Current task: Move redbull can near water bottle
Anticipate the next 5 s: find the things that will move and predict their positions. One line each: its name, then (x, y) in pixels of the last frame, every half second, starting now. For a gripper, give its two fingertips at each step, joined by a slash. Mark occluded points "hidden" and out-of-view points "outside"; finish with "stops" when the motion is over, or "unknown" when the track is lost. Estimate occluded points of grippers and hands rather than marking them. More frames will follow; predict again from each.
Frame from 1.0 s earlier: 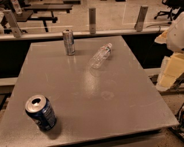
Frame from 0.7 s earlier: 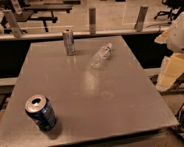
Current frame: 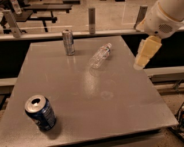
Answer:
slim silver Red Bull can: (69, 42) (69, 42) (69, 42) (69, 42) (69, 42) (69, 42) (69, 42) (69, 42) (69, 42) (73, 39) (80, 39)
robot gripper: (137, 67)/(137, 29) (117, 55)/(121, 21) (96, 46)/(103, 18) (82, 43)/(89, 18) (74, 42)/(80, 20) (68, 42)/(75, 21) (64, 43)/(71, 23) (64, 41)/(68, 28) (64, 39)/(66, 33) (69, 36)/(71, 31) (76, 37)/(78, 31)

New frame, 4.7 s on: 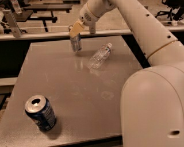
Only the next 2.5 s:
slim silver Red Bull can: (75, 38) (83, 40) (87, 43) (90, 46) (89, 49) (89, 49)
robot gripper: (71, 36)/(73, 30) (78, 37)/(80, 31) (83, 40)/(85, 34) (85, 44)/(87, 37) (85, 46)/(87, 40) (82, 50)/(88, 32)

